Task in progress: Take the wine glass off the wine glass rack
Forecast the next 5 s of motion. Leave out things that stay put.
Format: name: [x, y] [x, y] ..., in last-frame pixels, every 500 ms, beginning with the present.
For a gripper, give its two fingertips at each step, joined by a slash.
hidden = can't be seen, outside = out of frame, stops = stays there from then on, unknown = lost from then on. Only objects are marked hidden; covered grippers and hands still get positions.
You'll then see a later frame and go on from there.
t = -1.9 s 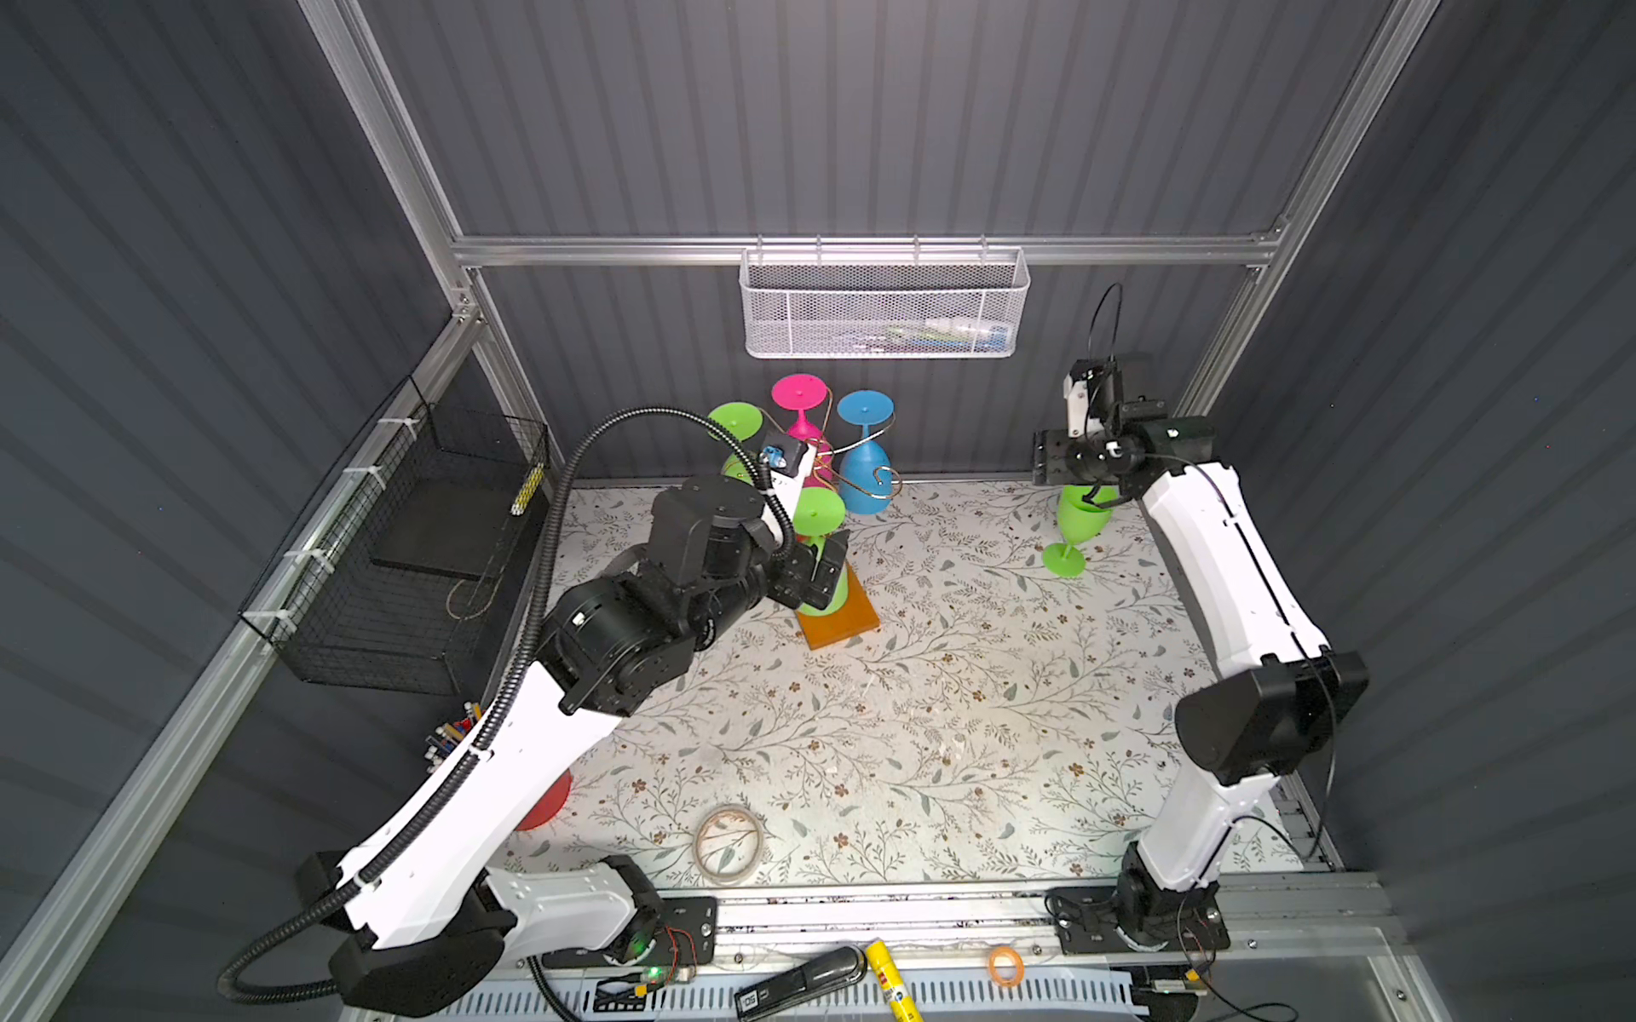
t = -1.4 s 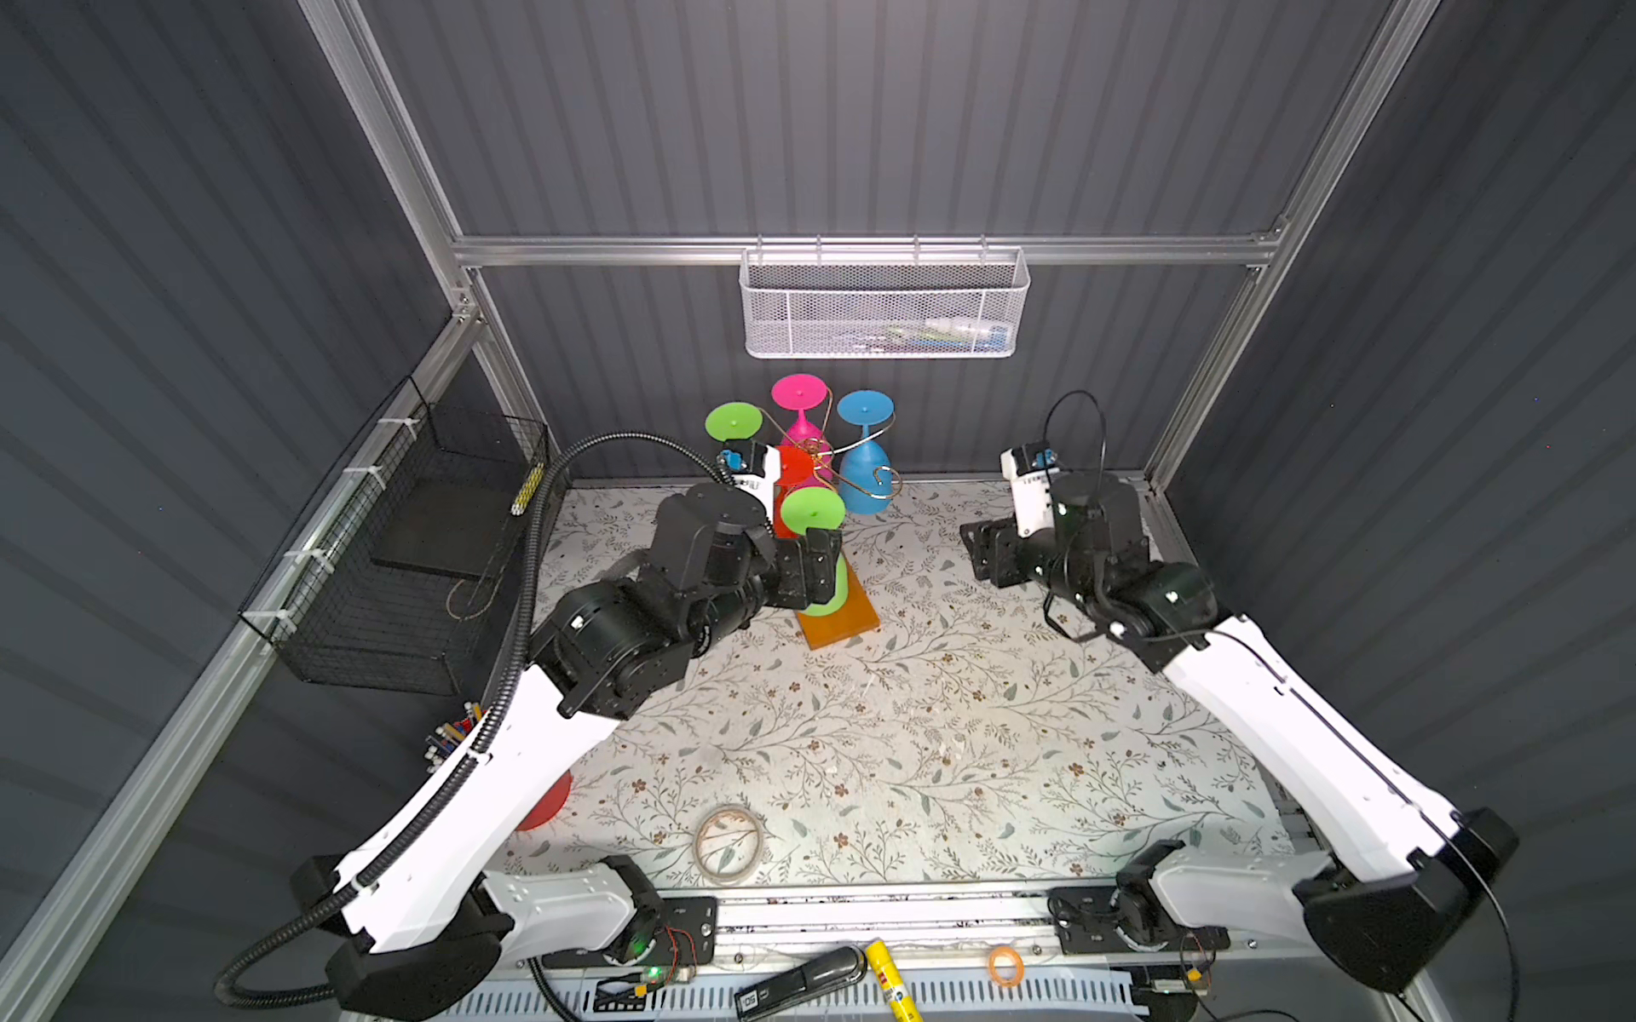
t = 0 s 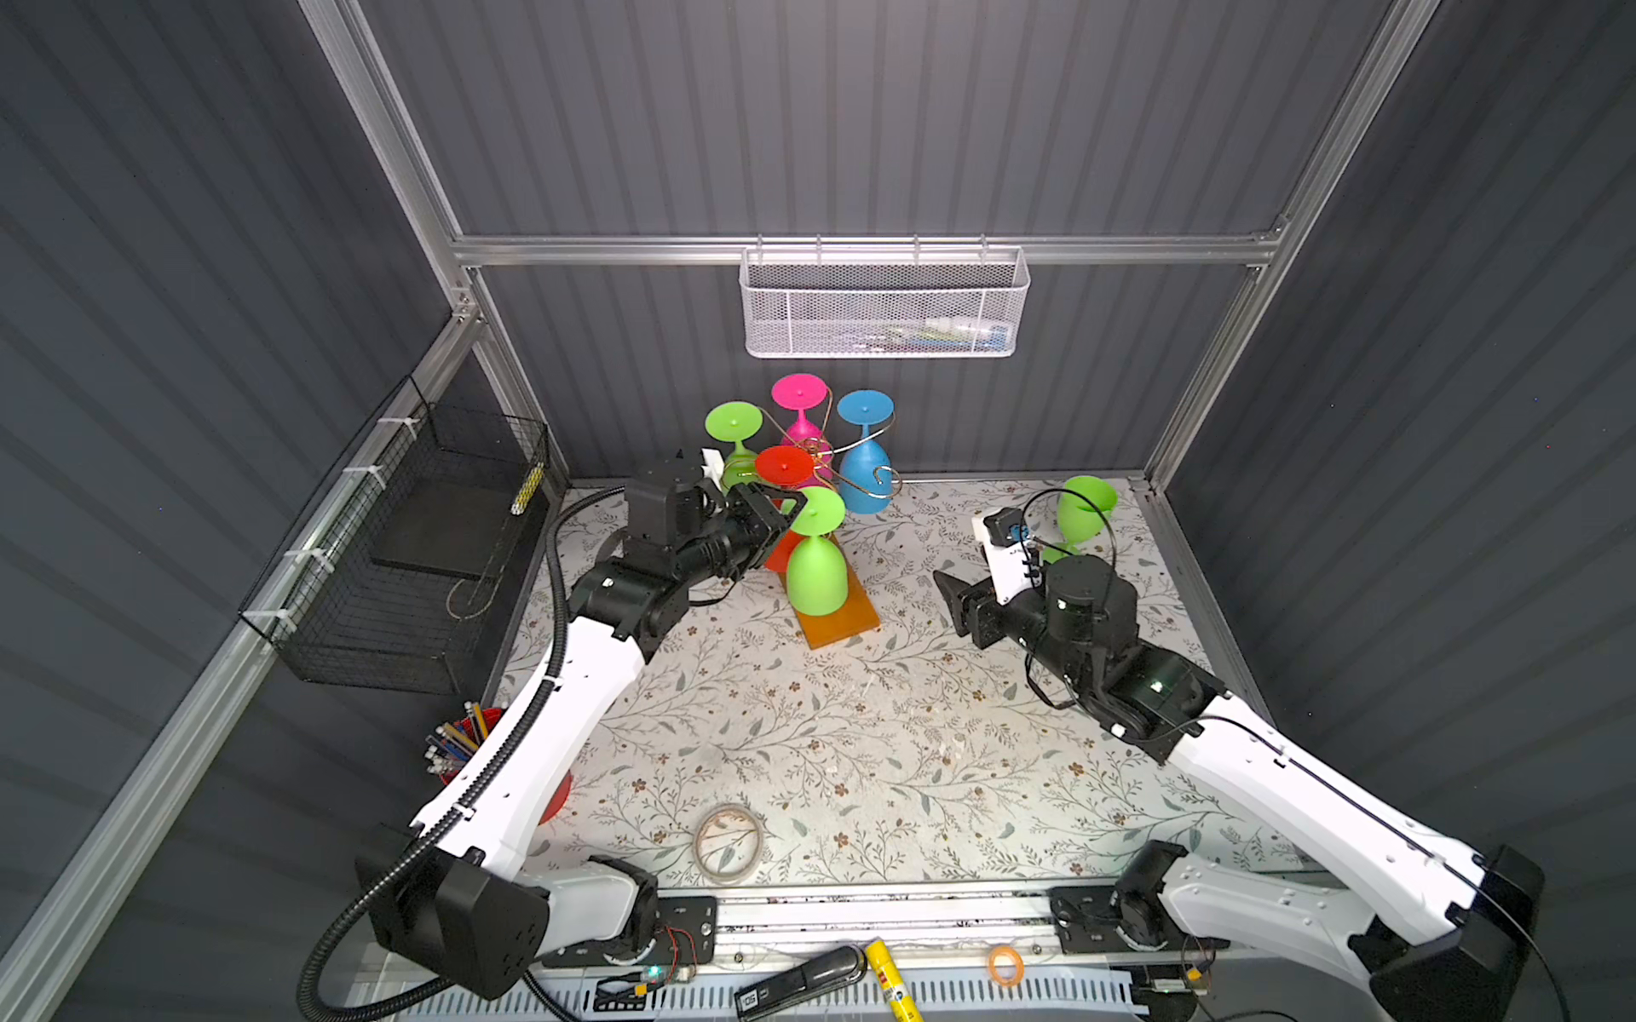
right gripper: [936, 575]/[959, 629] [936, 574]/[959, 629] [935, 573]/[959, 629] [931, 575]/[957, 629] [932, 576]/[956, 629] [932, 577]/[956, 630] [926, 575]/[952, 629] [903, 561]/[931, 616] [881, 547]/[911, 603] [861, 533]/[892, 584] [844, 519]/[874, 560]

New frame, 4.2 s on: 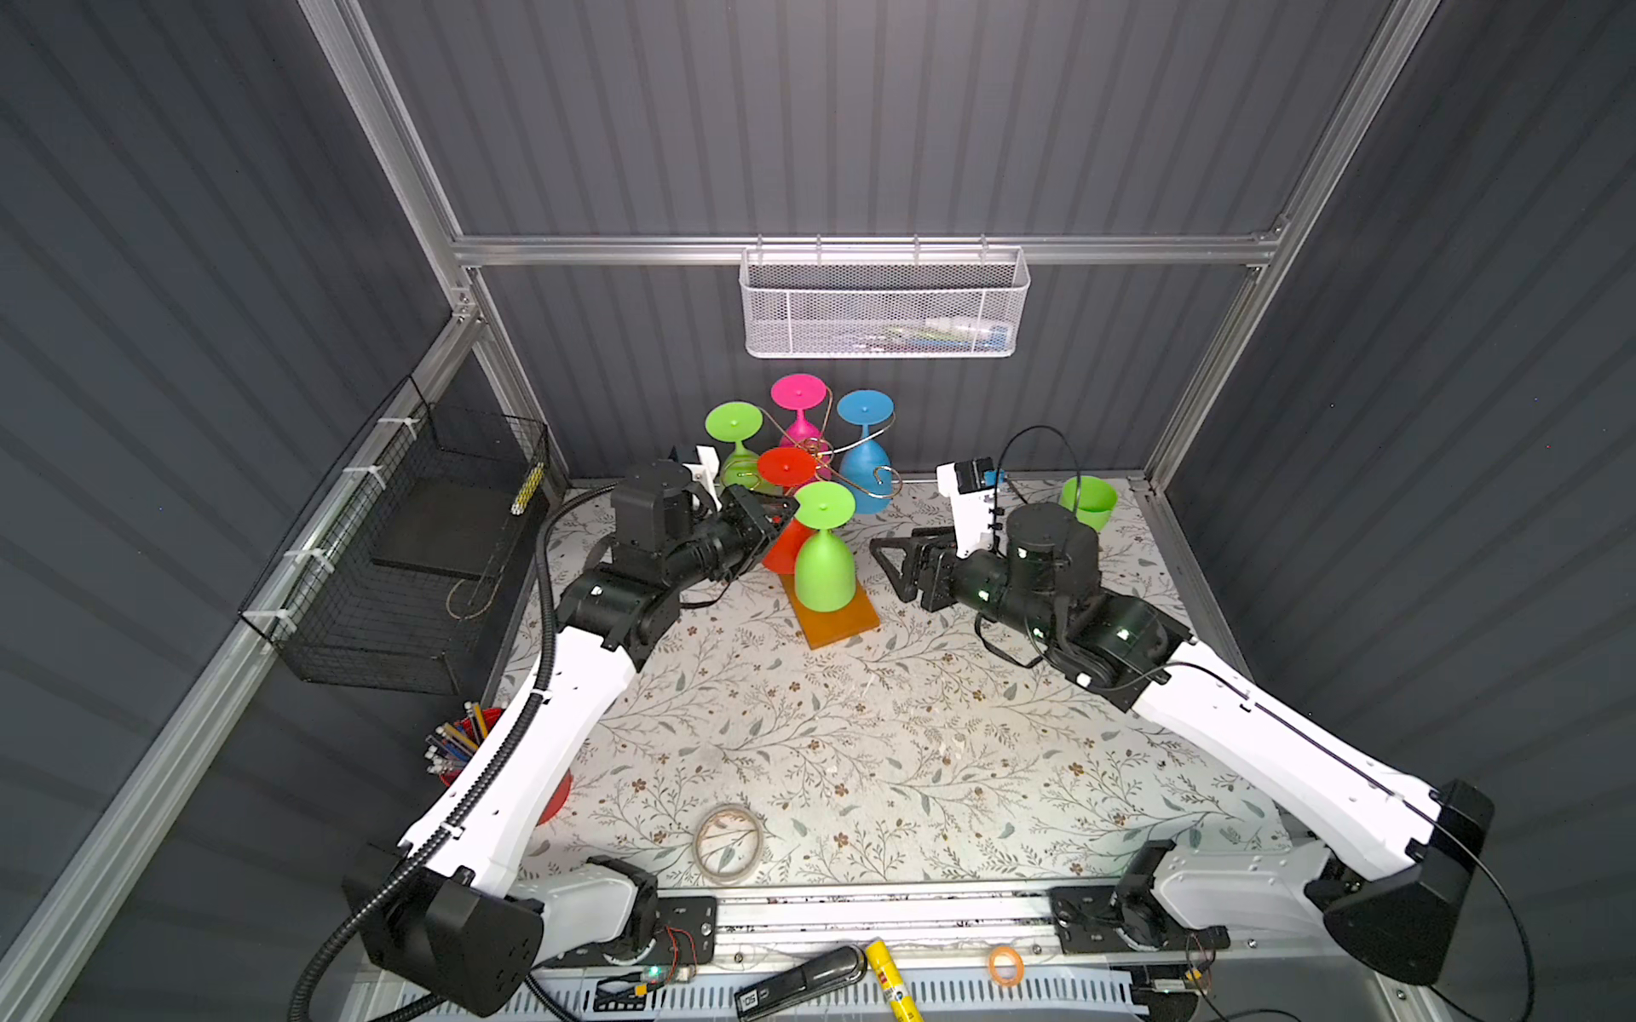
green wine glass: [823, 552] [823, 552] [824, 551] [824, 551] [827, 548] [832, 532] [835, 527] [830, 524] [812, 526] [802, 517] [808, 512]
right gripper: [872, 542]/[902, 598] [854, 527]/[885, 574] [840, 514]/[869, 551] [834, 504]/[860, 537] [840, 505]/[859, 532] [845, 498]/[861, 523] [846, 494]/[862, 520] [842, 491]/[858, 516] [827, 490]/[845, 516] [816, 482]/[835, 507] [822, 477]/[840, 502]

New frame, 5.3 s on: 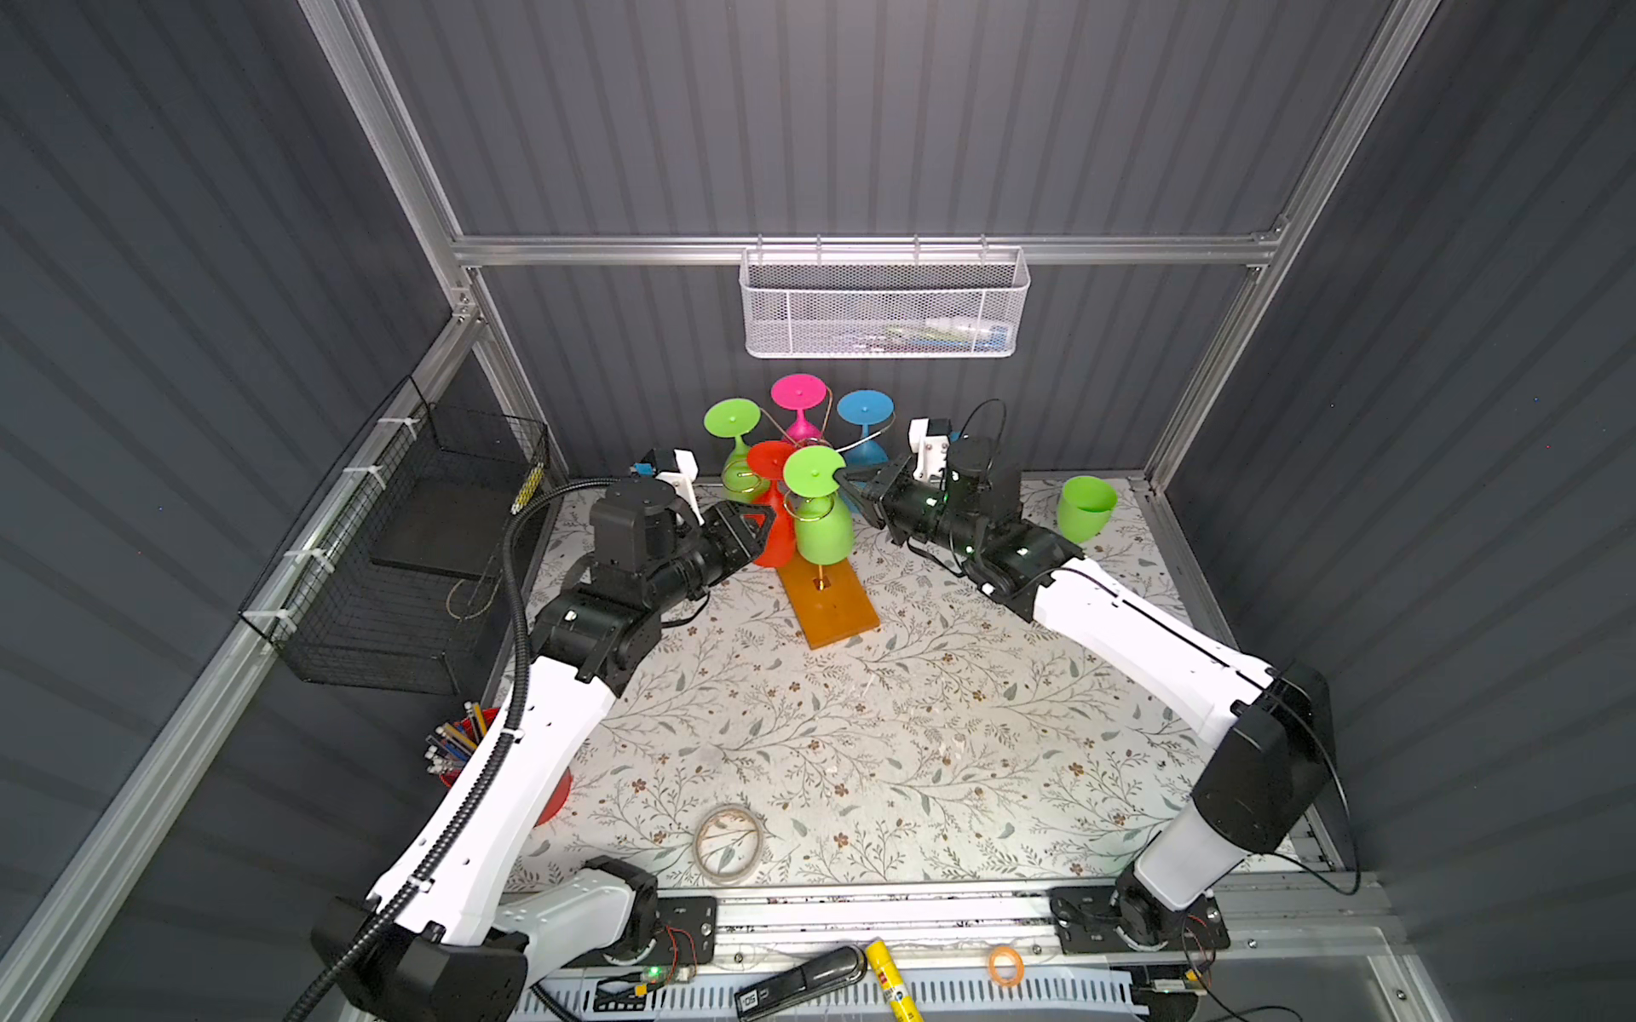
green wine glass: [821, 511] [844, 527] [867, 543] [893, 575] [883, 621] [863, 638] [856, 611] [841, 608] [835, 607] [842, 612] [847, 622]
left gripper: [772, 511]/[762, 544] [771, 513]/[761, 546] [770, 515]/[760, 548] [762, 531]/[751, 567] [763, 579]/[749, 611] [773, 621]/[754, 649] [783, 628]/[761, 657] [787, 642]/[769, 666] [790, 657]/[775, 675] stops
right gripper: [836, 475]/[851, 501] [860, 495]/[876, 519] [885, 516]/[900, 537] [909, 558]/[924, 580] [886, 624]/[899, 642] [849, 665]/[859, 681] [824, 667]/[836, 680] [804, 675]/[820, 683] [792, 677]/[812, 680] [784, 700]/[812, 680] [816, 708]/[847, 673]

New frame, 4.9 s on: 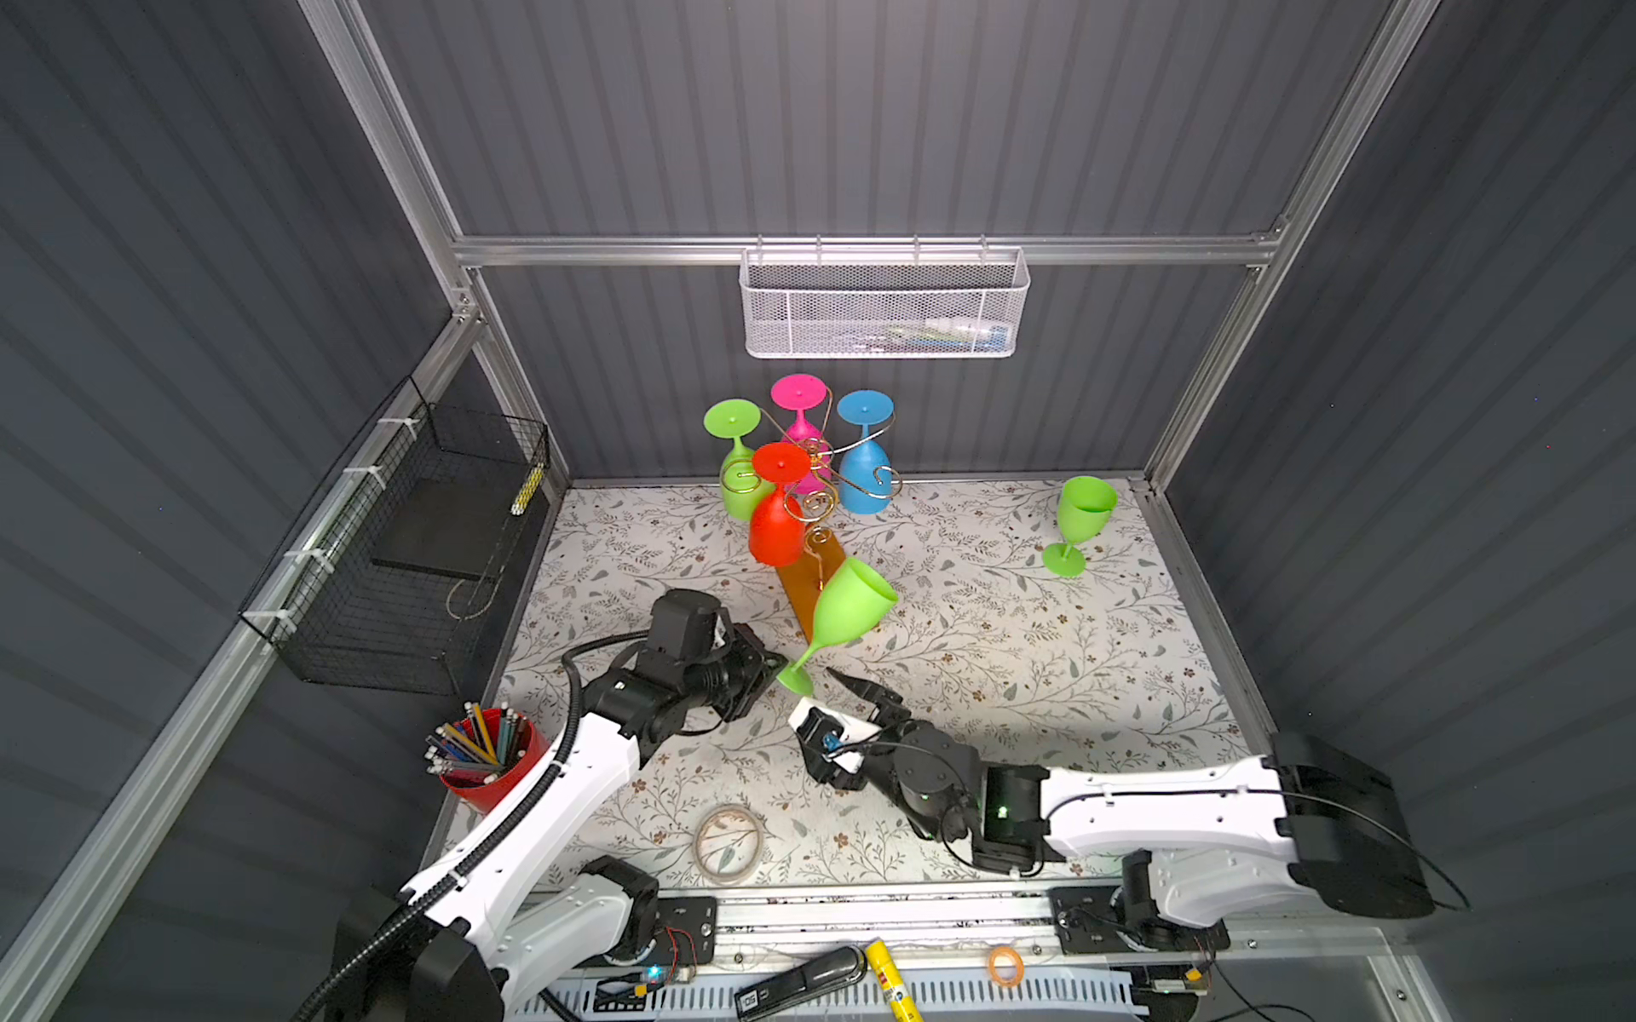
green wine glass: [846, 618] [851, 639] [862, 638] [864, 639] [890, 638] [934, 637] [988, 601] [1009, 558] [1005, 526] [994, 516] [992, 516]
left gripper: [787, 659]/[777, 677] [792, 672]/[782, 690] [804, 665]/[792, 682] [808, 663]/[795, 681] [809, 661]/[788, 669] [812, 660]/[777, 651] [808, 655]/[769, 639] [808, 643]/[773, 626] [813, 629]/[782, 608] stops
right gripper: [803, 708]/[831, 669] [869, 708]/[910, 690] [879, 657]/[916, 633] [870, 639]/[904, 620] [890, 629]/[921, 613] [930, 621]/[955, 610] [975, 583]/[996, 574] [990, 539]/[1011, 534] [982, 506]/[1005, 503] [979, 496]/[1002, 493] [974, 483]/[997, 483]

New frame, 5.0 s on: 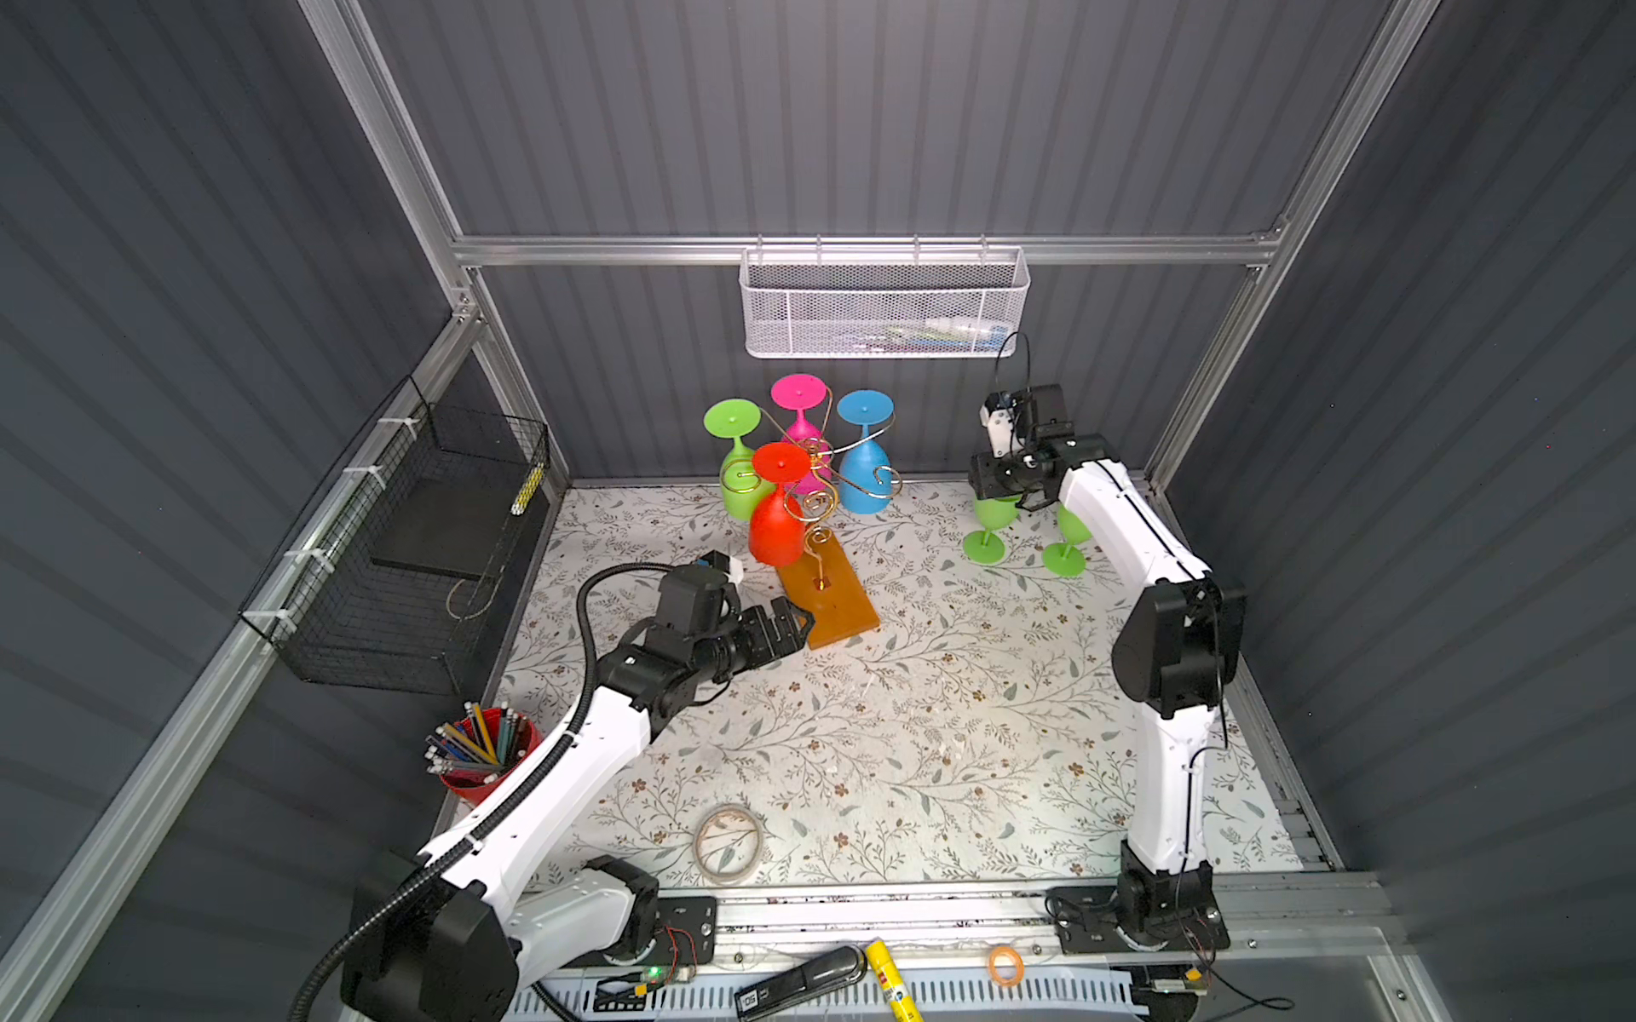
left gripper: [813, 618]/[782, 598] [798, 629]/[772, 608] [789, 597]/[755, 576] [771, 537]/[743, 533] [765, 483]/[742, 491] [763, 432]/[743, 449] [763, 407]/[746, 430] [771, 420]/[756, 446] [782, 425]/[768, 453] [795, 428]/[785, 456] [804, 427]/[796, 457]
right gripper: [974, 483]/[997, 483] [989, 485]/[997, 521] [945, 526]/[963, 570] [923, 554]/[946, 607] [920, 564]/[944, 617] [920, 569]/[945, 623] [919, 573]/[945, 626] [915, 575]/[940, 629] stops

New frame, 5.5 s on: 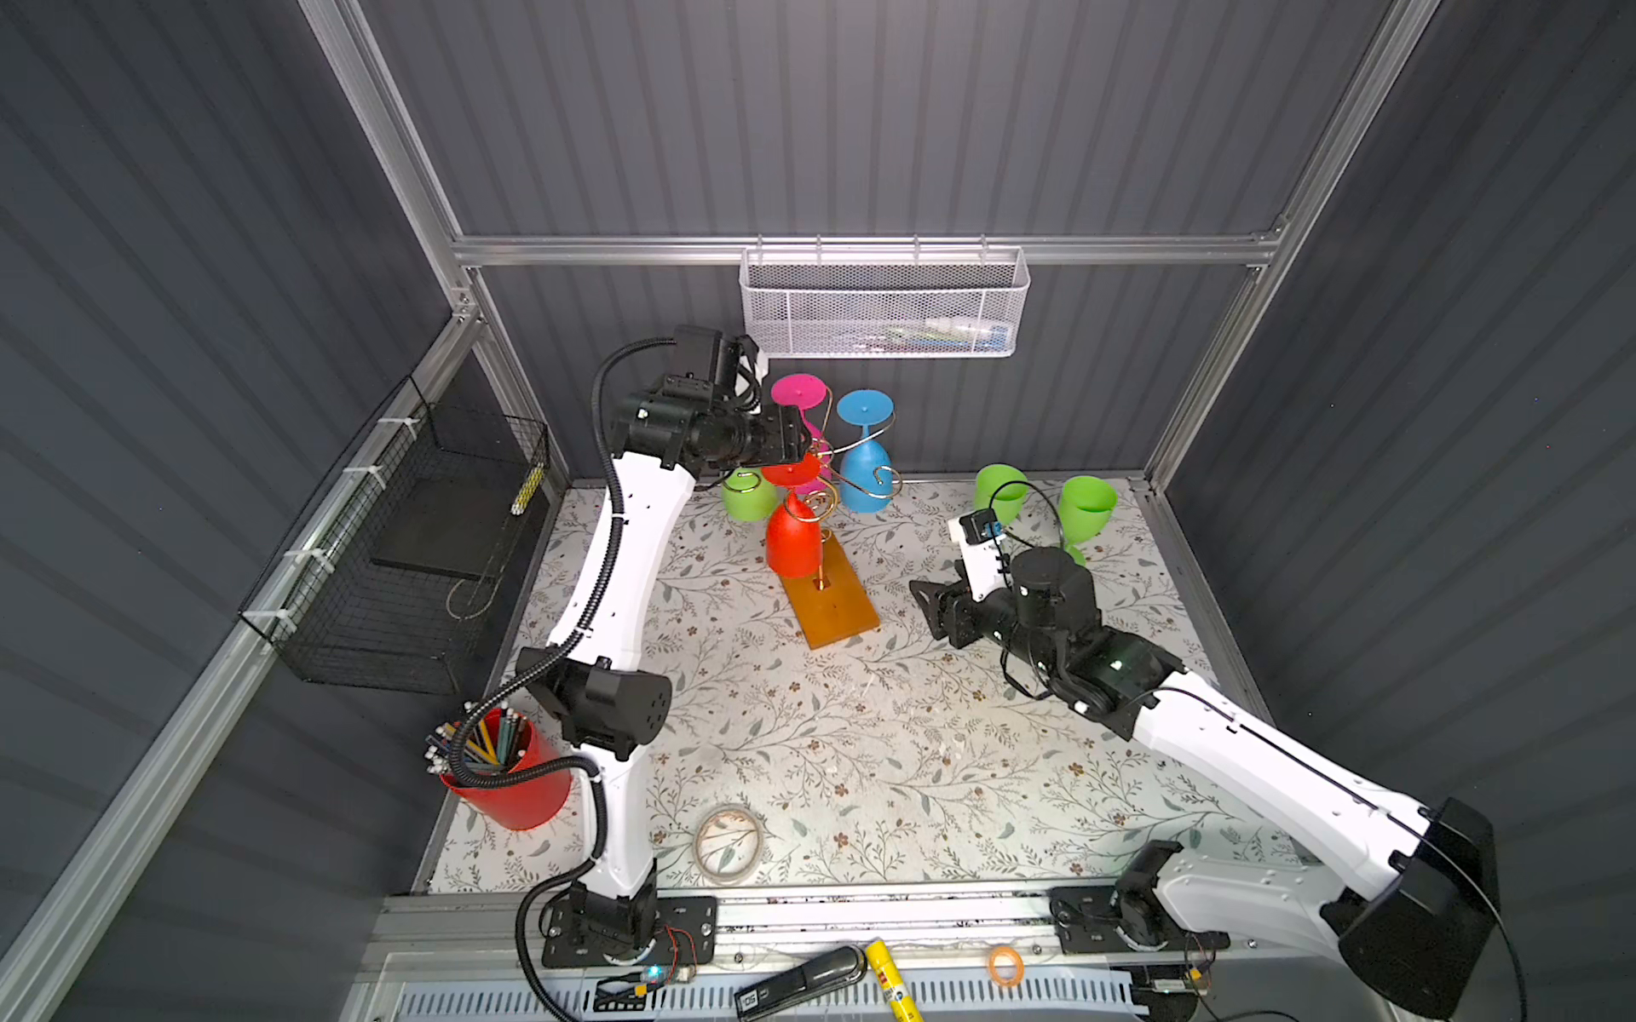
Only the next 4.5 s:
red wine glass: [792, 521] [792, 521] [792, 521] [792, 521] [784, 521] [773, 518] [763, 516] [756, 514] [774, 519] [803, 526]
left gripper: [808, 422]/[800, 455] [801, 399]/[793, 432] [813, 443]/[803, 476] [819, 463]/[803, 488] [828, 467]/[808, 488] [825, 463]/[805, 483] stops

